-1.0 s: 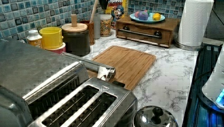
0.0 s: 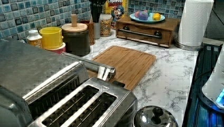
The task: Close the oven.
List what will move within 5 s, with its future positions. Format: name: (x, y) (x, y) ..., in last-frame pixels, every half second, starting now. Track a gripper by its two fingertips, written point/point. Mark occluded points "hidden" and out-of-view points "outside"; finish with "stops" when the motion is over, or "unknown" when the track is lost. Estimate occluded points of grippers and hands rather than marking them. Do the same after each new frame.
toaster oven door with metal handle: (80, 73) (80, 73) (80, 73) (80, 73) (80, 73) (80, 73) (79, 72) (77, 68) (73, 63) (65, 61) (58, 60)
black robot gripper: (95, 22)/(97, 22) (98, 35)/(101, 36) (102, 48)/(104, 49) (99, 61)/(101, 62) (94, 69)/(97, 70) (93, 71)/(96, 72) (92, 70)/(94, 71) (88, 63)/(90, 64) (82, 54)/(85, 55) (68, 51)/(71, 52) (57, 47)/(60, 48)

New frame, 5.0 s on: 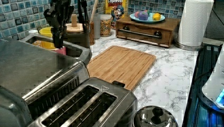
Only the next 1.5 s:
black robot gripper: (57, 47)/(60, 48) (59, 39)/(62, 39) (60, 30)/(64, 31) (62, 23)/(65, 24)

